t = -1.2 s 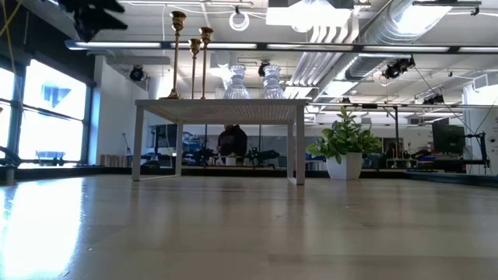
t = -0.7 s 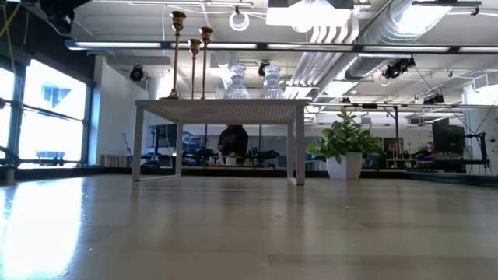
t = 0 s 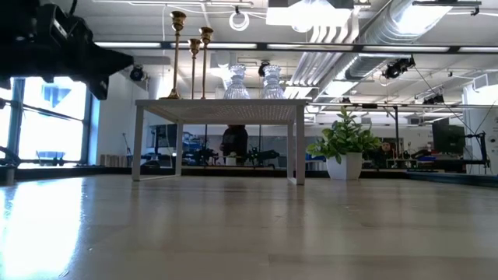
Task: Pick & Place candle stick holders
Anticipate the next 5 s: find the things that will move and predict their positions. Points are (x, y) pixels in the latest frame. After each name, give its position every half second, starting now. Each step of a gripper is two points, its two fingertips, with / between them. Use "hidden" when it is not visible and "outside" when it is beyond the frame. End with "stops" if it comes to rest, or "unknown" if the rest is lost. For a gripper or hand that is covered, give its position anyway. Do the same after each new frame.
robot's left gripper: (131, 48)/(131, 48) (130, 49)/(130, 49) (124, 48)/(124, 48) (115, 49)/(115, 49) (115, 55)/(115, 55) stops
robot's right gripper: outside outside outside outside outside (454, 8)/(454, 8) (458, 15)/(458, 15) (448, 29)/(448, 29) (456, 32)/(456, 32) (425, 41)/(425, 41) (432, 45)/(432, 45)

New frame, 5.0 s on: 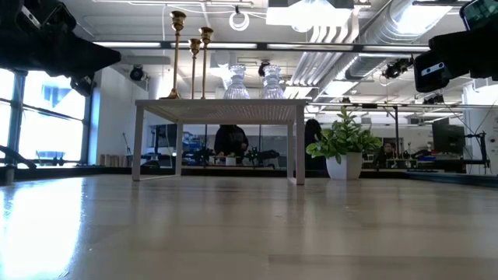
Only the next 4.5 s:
robot's left gripper: (118, 57)/(118, 57) (120, 70)/(120, 70) (116, 69)/(116, 69) (78, 51)/(78, 51) stops

